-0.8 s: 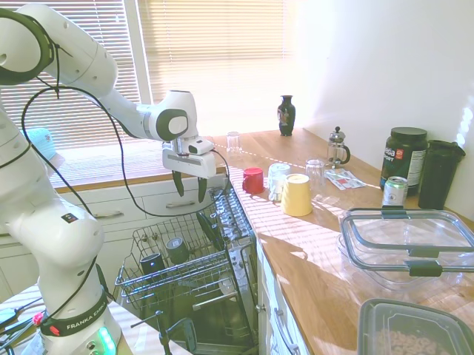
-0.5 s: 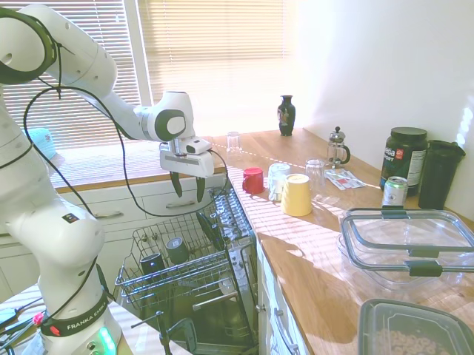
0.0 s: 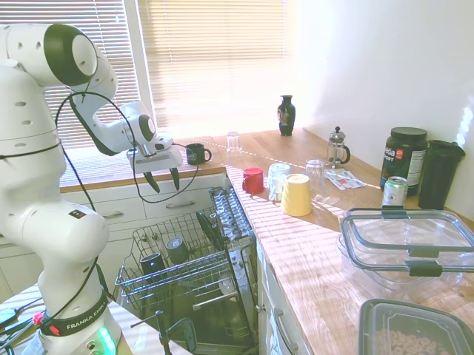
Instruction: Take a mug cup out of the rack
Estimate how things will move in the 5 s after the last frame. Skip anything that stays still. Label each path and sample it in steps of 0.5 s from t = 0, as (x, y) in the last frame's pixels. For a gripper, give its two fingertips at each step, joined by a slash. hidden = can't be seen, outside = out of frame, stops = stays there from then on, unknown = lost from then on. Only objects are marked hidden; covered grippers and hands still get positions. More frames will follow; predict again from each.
grey mug: (177, 251) (177, 251) (177, 251) (177, 251) (177, 251) (177, 251) (177, 251) (177, 252) (177, 253) (175, 249) (177, 237)
gripper: (178, 188)/(161, 191) (174, 203)/(156, 207) (173, 222)/(156, 228) (175, 234)/(157, 241) (178, 234)/(162, 242) (182, 239)/(166, 248) (184, 241)/(168, 249) (181, 243)/(171, 248) (177, 246)/(176, 246) (177, 244)/(177, 244) (179, 227)/(178, 228)

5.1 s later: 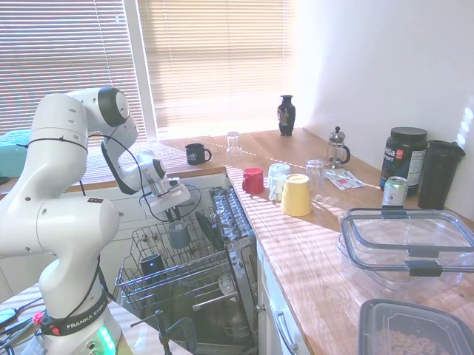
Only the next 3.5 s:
grey mug: (178, 234) (185, 209) (199, 177) (215, 165) (228, 161) (238, 171) (244, 172) (247, 173)
gripper: (181, 225)/(180, 225) (188, 199)/(187, 199) (202, 167)/(202, 167) (217, 149)/(216, 150) (233, 154)/(232, 154) (241, 162)/(241, 163) (246, 163)/(246, 164) (249, 158)/(244, 160)

